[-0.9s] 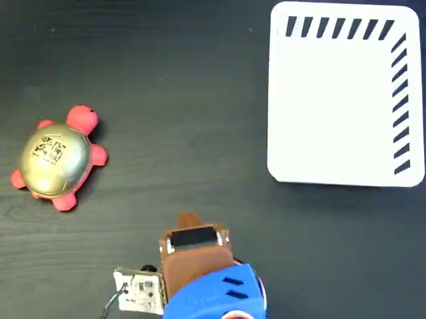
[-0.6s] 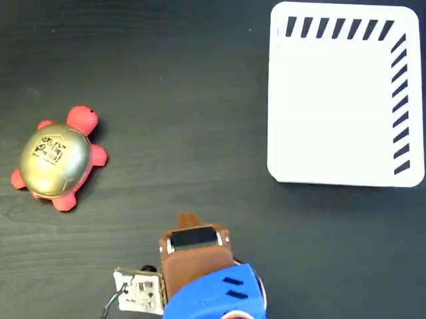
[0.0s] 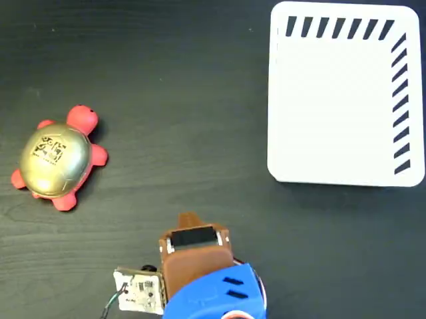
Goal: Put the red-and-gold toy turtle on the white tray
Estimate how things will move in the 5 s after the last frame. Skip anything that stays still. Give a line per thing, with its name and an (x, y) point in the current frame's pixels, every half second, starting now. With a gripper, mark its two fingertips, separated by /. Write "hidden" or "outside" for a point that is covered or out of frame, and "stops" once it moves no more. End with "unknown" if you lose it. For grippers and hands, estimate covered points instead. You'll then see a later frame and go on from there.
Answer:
red-and-gold toy turtle: (59, 158) (59, 158) (59, 158) (59, 158) (59, 158) (59, 158) (59, 158) (59, 158) (59, 158) (60, 155) (75, 110)
brown robot gripper: (183, 215)/(192, 214) (181, 212)/(190, 212) (154, 177)/(163, 174) (86, 147)/(96, 141) (58, 144)/(88, 129) (32, 149)/(79, 132) (32, 153)/(81, 135) (32, 158)/(84, 139) (35, 167)/(84, 145) (37, 165)/(82, 143) (50, 124)/(100, 102)

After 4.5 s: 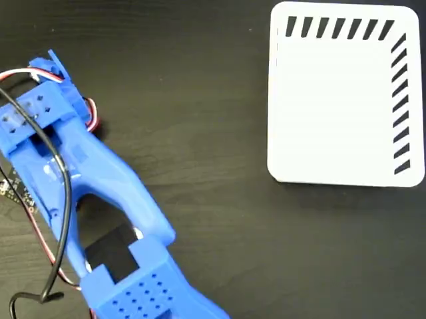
red-and-gold toy turtle: (59, 158) (74, 113) (89, 68) (101, 32) hidden hidden (343, 78) (347, 85) (342, 91) stops
brown robot gripper: (37, 167)/(81, 146) (49, 127)/(99, 105) (62, 86)/(117, 64) (113, 48)/(173, 32) (318, 23)/(377, 37) (316, 47)/(372, 61) (313, 71)/(368, 85) (317, 79)/(371, 95) (312, 79)/(376, 97) (314, 63)/(377, 82) (317, 46)/(378, 64)

